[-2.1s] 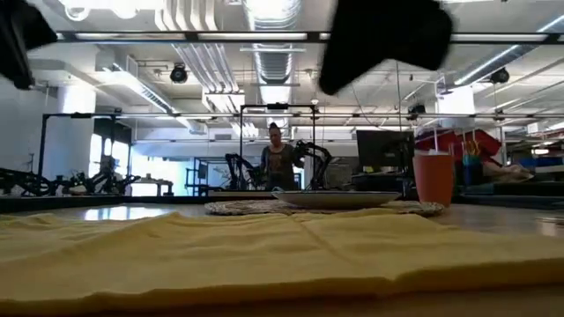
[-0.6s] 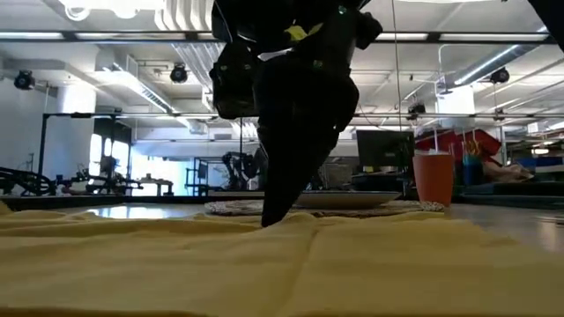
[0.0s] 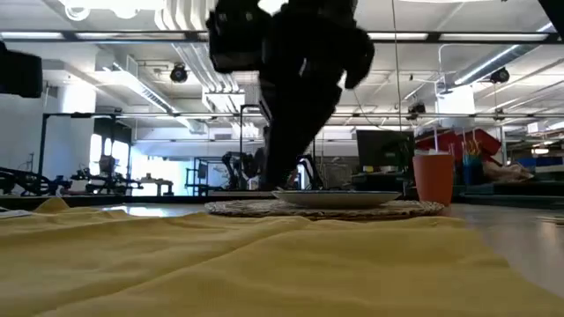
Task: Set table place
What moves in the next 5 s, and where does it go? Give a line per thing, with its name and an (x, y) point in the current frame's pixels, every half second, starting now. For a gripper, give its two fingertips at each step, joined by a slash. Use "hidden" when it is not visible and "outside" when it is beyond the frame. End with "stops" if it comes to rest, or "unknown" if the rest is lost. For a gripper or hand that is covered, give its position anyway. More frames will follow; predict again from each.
yellow cloth napkin: (247, 266) (247, 266) (247, 266) (252, 265) (266, 262) (272, 262) (273, 265) (273, 266) (273, 266) (272, 265) (269, 262)
right gripper: (271, 188)/(266, 184) (263, 191)/(257, 188) (191, 174)/(185, 171) (196, 203)/(191, 200) (220, 209)/(213, 206) (202, 201)/(192, 197) (156, 183)/(141, 177) (137, 190)/(121, 183) (130, 206)/(116, 201) (155, 208)/(147, 205) (173, 197)/(167, 194)

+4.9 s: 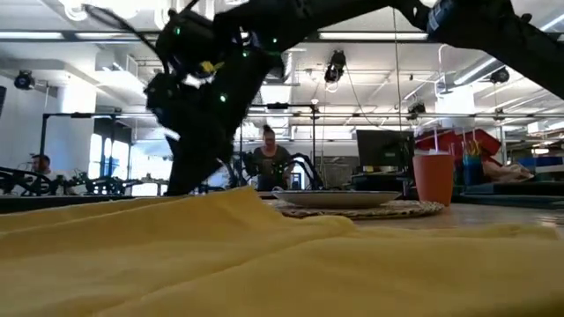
yellow cloth napkin: (268, 262) (271, 262) (271, 262) (302, 251) (317, 245) (317, 245) (314, 244) (299, 248) (145, 216) (162, 177) (179, 139)
left gripper: outside outside outside outside (0, 190)/(5, 180) (0, 209)/(7, 202) (9, 210)/(16, 207) (5, 195)/(10, 193) (41, 69)/(45, 64) outside outside
right gripper: (174, 199)/(167, 195) (171, 190)/(167, 187) (182, 201)/(175, 197) (192, 207)/(183, 202) (193, 207)/(184, 202) (192, 206)/(183, 201) (190, 205)/(182, 201) (192, 196)/(184, 192) (176, 100)/(171, 96) outside outside

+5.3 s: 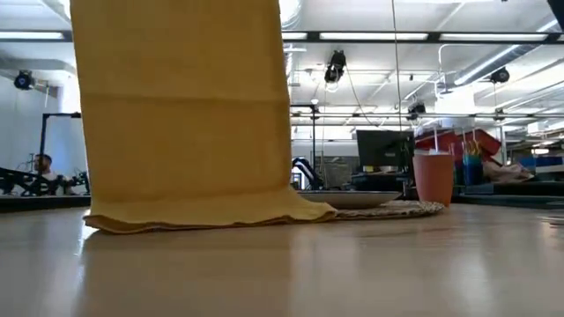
yellow cloth napkin: (189, 116) (181, 114) (177, 121) (179, 143) (180, 165) (179, 172) (178, 176) (177, 181) (176, 183) (181, 195) (180, 209)
left gripper: outside outside outside outside (100, 93)/(105, 89) (102, 101)/(107, 97) (104, 111)/(110, 107) (106, 121)/(112, 117) (93, 134)/(99, 130) (82, 172)/(89, 168) (78, 198)/(85, 194)
right gripper: outside outside (268, 21)/(262, 19) (261, 68)/(254, 65) (253, 115)/(247, 111) (257, 132)/(251, 128) (262, 142)/(256, 138) (268, 151)/(262, 148) (279, 154)/(274, 151) (280, 163)/(275, 159) (280, 192)/(274, 189)

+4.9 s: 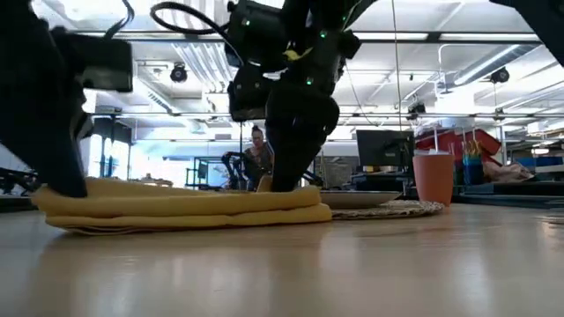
yellow cloth napkin: (181, 209) (179, 209) (177, 209) (181, 207) (193, 207) (193, 206) (194, 205) (198, 205) (205, 207) (211, 206) (214, 206)
left gripper: (78, 197)/(85, 194) (79, 200)/(86, 196) (80, 203)/(88, 199) (104, 194)/(112, 191) (109, 191)/(117, 186) (103, 193)/(112, 189) (109, 191)/(117, 187) (121, 190)/(128, 186) (120, 197)/(129, 194) (126, 197)/(134, 194) (140, 174)/(148, 171)
right gripper: (279, 194)/(273, 190) (281, 187)/(276, 184) (283, 181)/(278, 177) (263, 178)/(257, 175) (279, 193)/(273, 190) (281, 187)/(276, 184) (279, 179)/(273, 176) (286, 188)/(280, 185) (269, 183)/(263, 179) (217, 152)/(210, 147) (210, 156)/(204, 151)

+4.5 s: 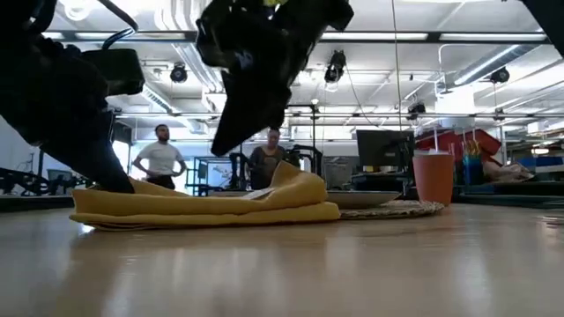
yellow cloth napkin: (211, 206) (214, 206) (217, 206) (219, 206) (211, 209) (181, 218) (178, 218) (140, 216) (125, 214) (110, 211) (99, 210)
left gripper: (126, 197)/(134, 194) (141, 172)/(149, 169) (157, 148)/(164, 144) (161, 153)/(169, 149) (130, 206)/(140, 202) (131, 180)/(141, 177) (254, 191)/(260, 187) (206, 206)/(215, 204) (169, 196)/(178, 193) (133, 185)/(141, 182) (94, 184)/(102, 181)
right gripper: (219, 156)/(212, 151) (210, 157)/(204, 152) (201, 157)/(195, 153) (204, 148)/(199, 143) (237, 120)/(230, 115) (272, 114)/(263, 109) (356, 100)/(345, 94) (408, 72)/(396, 65) (345, 89)/(336, 83) (282, 106)/(275, 101) (210, 131)/(203, 126)

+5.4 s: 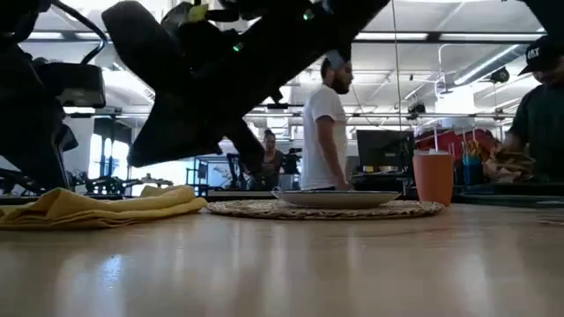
yellow cloth napkin: (99, 210) (107, 210) (106, 211) (107, 210) (109, 209) (109, 209) (109, 209) (114, 208) (125, 207) (130, 207) (130, 206)
left gripper: (58, 203)/(70, 199) (67, 211)/(82, 205) (70, 212)/(85, 207) (70, 212)/(84, 209) (73, 212)/(87, 209) (62, 209)/(73, 206) (62, 118)/(100, 117) (102, 188)/(130, 185) (124, 202)/(144, 198) (130, 201)/(148, 198) (130, 200)/(147, 197)
right gripper: (137, 167)/(129, 160) (92, 165)/(84, 160) (129, 206)/(121, 201) (152, 177)/(146, 173) (169, 168)/(164, 165) (195, 158)/(189, 154) (260, 209)/(255, 204) (275, 220)/(269, 217) (276, 224)/(268, 221) (312, 240)/(304, 235) (324, 242)/(315, 237)

